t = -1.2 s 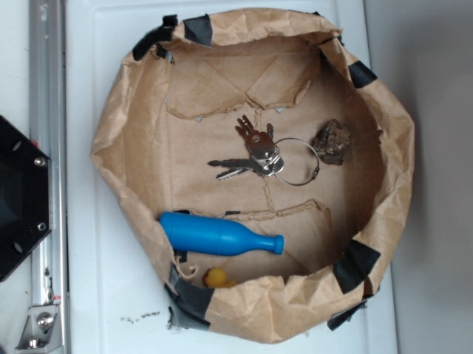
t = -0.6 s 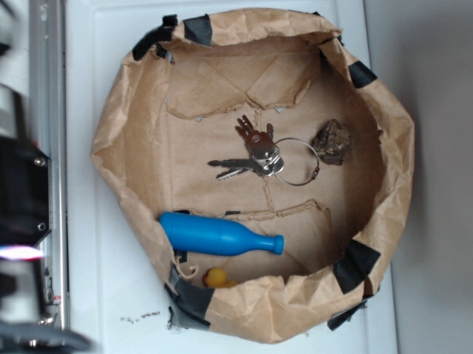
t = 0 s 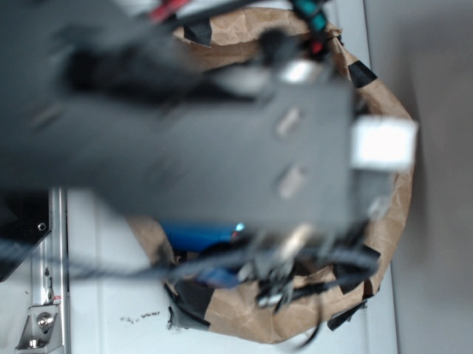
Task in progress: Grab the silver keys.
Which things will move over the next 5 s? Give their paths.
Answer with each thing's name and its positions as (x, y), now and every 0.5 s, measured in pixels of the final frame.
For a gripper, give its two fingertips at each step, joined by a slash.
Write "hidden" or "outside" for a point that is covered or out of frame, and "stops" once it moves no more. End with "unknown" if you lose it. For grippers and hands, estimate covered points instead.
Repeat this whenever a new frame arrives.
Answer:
robot's right gripper: (210, 164)/(237, 257) (271, 135)/(286, 220) (269, 123)/(277, 202) (269, 123)/(277, 202) (274, 109)/(276, 185) (286, 105)/(282, 178) (287, 103)/(275, 170) (293, 96)/(280, 158) (282, 97)/(267, 157) (283, 108)/(267, 166) (288, 123)/(273, 180)

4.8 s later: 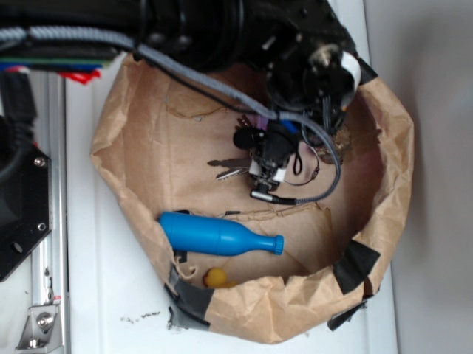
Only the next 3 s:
robot's right gripper: (285, 113)/(270, 170) (292, 128)/(278, 185) (297, 133)/(284, 188) (300, 149)/(293, 178) (290, 157)/(286, 172) (286, 147)/(283, 163) (248, 145)/(243, 167)

